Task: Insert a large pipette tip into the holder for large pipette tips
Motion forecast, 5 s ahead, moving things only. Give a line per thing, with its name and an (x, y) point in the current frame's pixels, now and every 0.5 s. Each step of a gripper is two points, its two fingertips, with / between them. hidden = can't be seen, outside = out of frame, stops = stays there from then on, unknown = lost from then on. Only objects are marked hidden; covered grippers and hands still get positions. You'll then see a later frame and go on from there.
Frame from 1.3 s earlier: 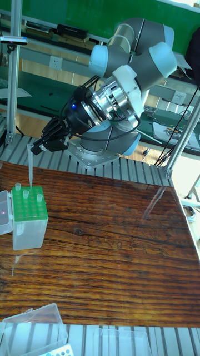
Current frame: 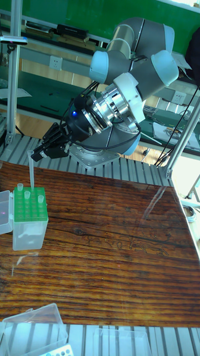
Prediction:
large clear pipette tip: (32, 172) (32, 172) (32, 173) (33, 178) (33, 189) (33, 201) (33, 203) stops
black robot gripper: (32, 153)/(33, 158) (33, 154)/(34, 159) (33, 154)/(34, 159) (34, 155)/(35, 160) (35, 155)/(36, 161) (36, 155)/(37, 162) (60, 164)/(62, 169) (89, 175)/(92, 177) (108, 184)/(112, 185) (115, 189)/(117, 189) (110, 188)/(113, 188)

